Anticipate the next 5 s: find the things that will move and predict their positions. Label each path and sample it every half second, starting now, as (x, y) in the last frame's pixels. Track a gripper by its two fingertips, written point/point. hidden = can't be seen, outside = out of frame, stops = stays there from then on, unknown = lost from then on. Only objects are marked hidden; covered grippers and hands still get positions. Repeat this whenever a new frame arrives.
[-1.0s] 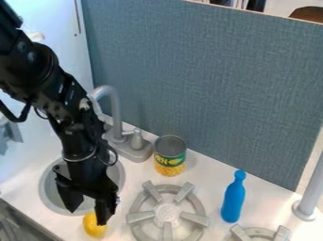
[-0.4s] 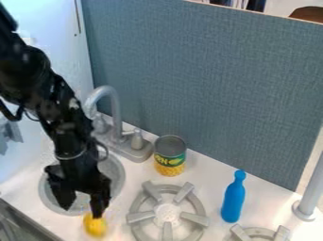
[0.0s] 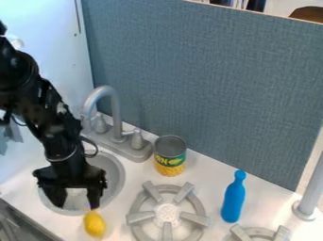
yellow lemon: (95, 224) (96, 224) (96, 224) (96, 224) (89, 229) (95, 228) (120, 219) (153, 214) (163, 206) (157, 206) (158, 203)
black robot gripper: (59, 207)/(94, 208) (61, 216)/(99, 209) (64, 223)/(101, 215) (66, 230)/(102, 221) (71, 237)/(102, 229) (82, 239)/(109, 237) (104, 228)/(131, 234) (138, 219)/(161, 233) (148, 211)/(170, 223) (142, 211)/(164, 224) (144, 208)/(165, 219)

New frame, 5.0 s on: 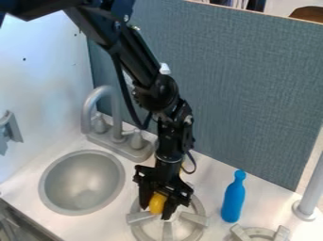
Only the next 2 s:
yellow lemon: (158, 203) (160, 204) (164, 208) stops
black robot gripper: (144, 208)/(165, 219) (143, 208)/(167, 221) (142, 208)/(171, 221) (131, 209)/(158, 225) (113, 200)/(140, 219)

